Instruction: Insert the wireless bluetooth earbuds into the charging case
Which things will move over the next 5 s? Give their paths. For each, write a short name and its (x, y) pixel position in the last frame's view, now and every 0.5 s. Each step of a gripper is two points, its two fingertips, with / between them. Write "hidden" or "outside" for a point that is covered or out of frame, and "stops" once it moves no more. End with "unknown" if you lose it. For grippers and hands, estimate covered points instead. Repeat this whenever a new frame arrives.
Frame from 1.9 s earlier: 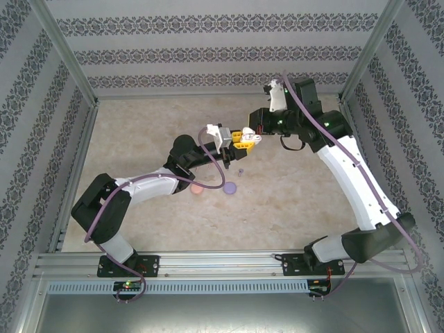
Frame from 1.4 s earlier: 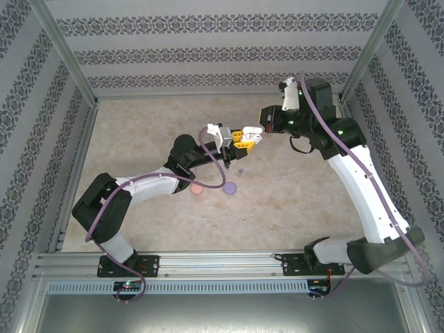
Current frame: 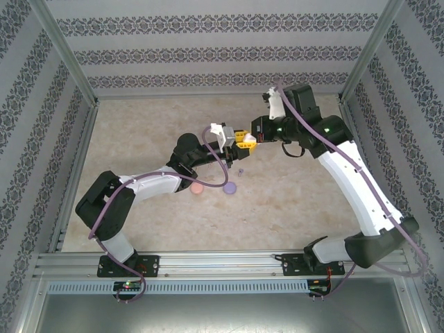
white charging case: (250, 139) (257, 133) (266, 139) (264, 146) (263, 151) (263, 151) hidden (263, 151) stops
robot's left gripper: (254, 137)/(255, 142) (257, 133)/(259, 137) (265, 141)/(268, 141) (261, 152)/(266, 151) (245, 151)/(265, 148) (220, 123)/(244, 123) (169, 133)/(192, 125) (153, 138)/(174, 127) (151, 140)/(172, 128) (153, 141)/(174, 128) (163, 144)/(183, 134)
robot's right gripper: (253, 128)/(253, 128) (292, 131)/(304, 137) (288, 150)/(302, 159) (289, 149)/(302, 158) (290, 144)/(306, 153) (273, 161)/(290, 168) (231, 176)/(247, 175) (222, 183)/(238, 178) (223, 188)/(237, 183) (223, 190)/(236, 186) (224, 190)/(234, 186)

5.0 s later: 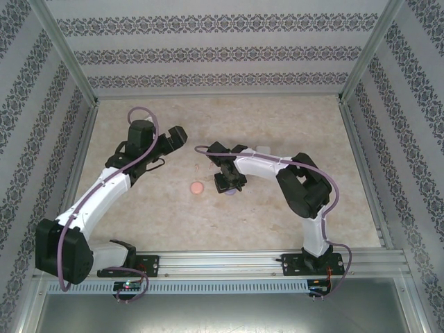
purple round charging case: (230, 188) (237, 170) (240, 156) (243, 142) (242, 139) (241, 137) (240, 135) (238, 136) (234, 135) stops
robot's left gripper: (163, 144)/(183, 134) (179, 146)/(196, 141) (208, 148)/(220, 149) (223, 144)/(231, 146) (232, 141)/(239, 143) (236, 138)/(241, 139) (239, 137)/(241, 138) (239, 137)/(240, 138) (229, 133)/(230, 134) (231, 137)/(232, 138) (231, 138)/(232, 139)
robot's right gripper: (224, 190)/(234, 186) (231, 167)/(241, 168) (239, 134)/(247, 142) (243, 134)/(247, 144) (241, 130)/(245, 140) (240, 131)/(243, 141) (240, 130)/(243, 141) (244, 122)/(250, 138) (254, 131)/(265, 137) (235, 140)/(245, 141) (240, 136)/(249, 137)

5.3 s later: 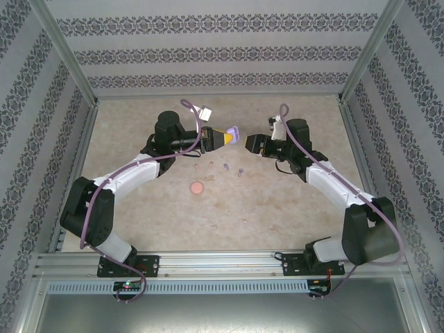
purple round charging case: (232, 135) (233, 135) (234, 135) (234, 135) (234, 135) (234, 135) (236, 132) (238, 139) (241, 148) (236, 150) (232, 151)
robot's left gripper: (231, 136)/(232, 137) (231, 136)/(232, 137) (232, 136)/(233, 137) (233, 137)/(234, 137) (233, 136)/(234, 137) (234, 136)/(234, 137) (233, 135)/(237, 138) (224, 125)/(233, 132) (225, 145)/(231, 152) (227, 150)/(231, 156) (229, 154)/(231, 158)
robot's right gripper: (245, 141)/(253, 143) (242, 137)/(249, 137) (239, 137)/(245, 138) (239, 135)/(243, 136) (238, 136)/(241, 136) (239, 137)/(240, 137) (240, 134)/(240, 134) (249, 141)/(249, 141) (247, 148)/(248, 148) (238, 151)/(239, 151) (237, 150)/(237, 150)

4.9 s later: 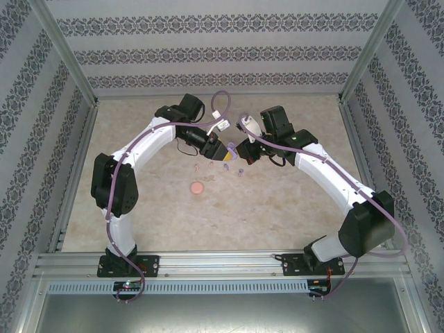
purple round charging case: (232, 151) (232, 151) (226, 144) (210, 131) (197, 124) (187, 121) (186, 118) (186, 117) (186, 117) (187, 118) (190, 120)
robot's left gripper: (228, 153)/(231, 158) (231, 156)/(232, 157) (228, 154)/(229, 156) (213, 132)/(214, 134) (195, 127)/(198, 130) (189, 123)/(193, 125) stops
robot's right gripper: (237, 150)/(237, 150) (237, 150)/(237, 150) (245, 141)/(254, 138) (248, 149)/(260, 149) (234, 160)/(246, 159) (222, 160)/(231, 159) (221, 166)/(230, 164) (221, 166)/(229, 164) (222, 166)/(229, 164) (223, 166)/(226, 165) (228, 161)/(230, 161)

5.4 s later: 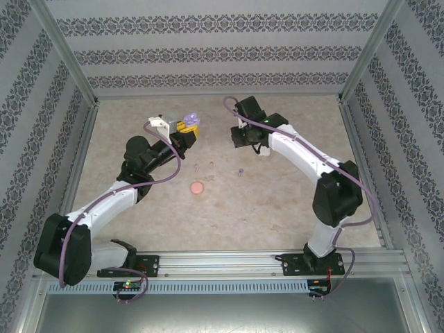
purple round charging case: (191, 121) (215, 126) (233, 130) (237, 129) stops
robot's left gripper: (194, 124)/(197, 126) (215, 134)/(217, 137) (236, 134)/(238, 138) (240, 133)/(241, 138) (240, 131)/(242, 136) (240, 130)/(242, 135) (241, 131)/(243, 136) (242, 130)/(244, 135) (242, 131)/(244, 135) (243, 132)/(245, 137) (243, 134)/(245, 139)
robot's right gripper: (237, 139)/(240, 138) (249, 108)/(252, 108) (245, 121)/(248, 119) (242, 125)/(245, 123) (239, 126)/(242, 124) (237, 127)/(240, 126) (238, 127)/(241, 125) (242, 123)/(245, 122) (240, 124)/(242, 123) (242, 126)/(243, 125) (240, 129)/(241, 129)

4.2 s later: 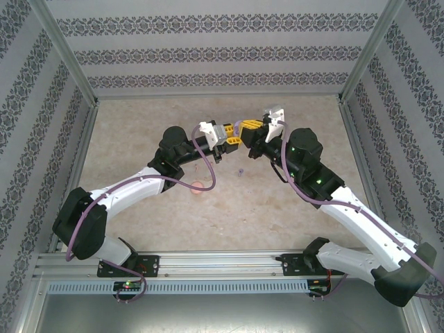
robot's right gripper: (241, 125)/(243, 124) (242, 126)/(243, 126) (240, 130)/(241, 130) (240, 131)/(241, 131) (233, 133)/(245, 130) (229, 126)/(249, 123) (246, 116)/(264, 117) (261, 126)/(261, 126) (251, 128)/(252, 128) (251, 129)/(251, 129) (245, 137)/(245, 137)

